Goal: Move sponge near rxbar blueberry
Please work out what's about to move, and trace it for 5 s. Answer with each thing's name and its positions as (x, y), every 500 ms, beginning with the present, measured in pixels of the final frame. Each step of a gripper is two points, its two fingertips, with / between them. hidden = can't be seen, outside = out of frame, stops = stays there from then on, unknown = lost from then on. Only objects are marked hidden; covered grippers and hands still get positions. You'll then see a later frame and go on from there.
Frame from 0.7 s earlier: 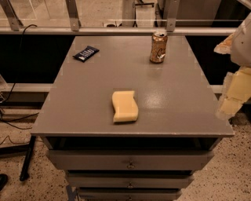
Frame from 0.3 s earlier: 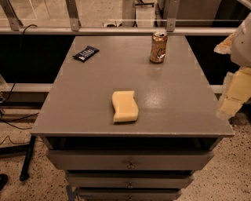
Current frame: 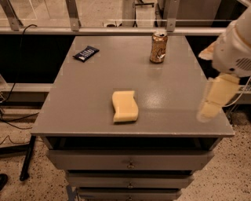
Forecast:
yellow sponge: (125, 107) (125, 107) (125, 107) (125, 107) (125, 101) (126, 93) (128, 84) (120, 75) (113, 66) (107, 59) (105, 57)
robot gripper with yellow fingers: (202, 119)/(199, 56) (158, 126)/(160, 70) (131, 129)/(135, 77) (117, 127)/(122, 82) (116, 118)/(120, 82) (117, 107)/(119, 78) (120, 97)/(121, 71) (112, 87)/(114, 62) (105, 76)/(107, 53) (99, 68)/(102, 47) (97, 64)/(100, 46)

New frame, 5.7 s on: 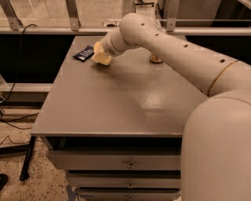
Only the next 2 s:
robot gripper with yellow fingers: (93, 60)/(98, 45) (90, 62)/(97, 45) (92, 67)/(102, 42) (97, 72)/(111, 37) (102, 78)/(120, 33)

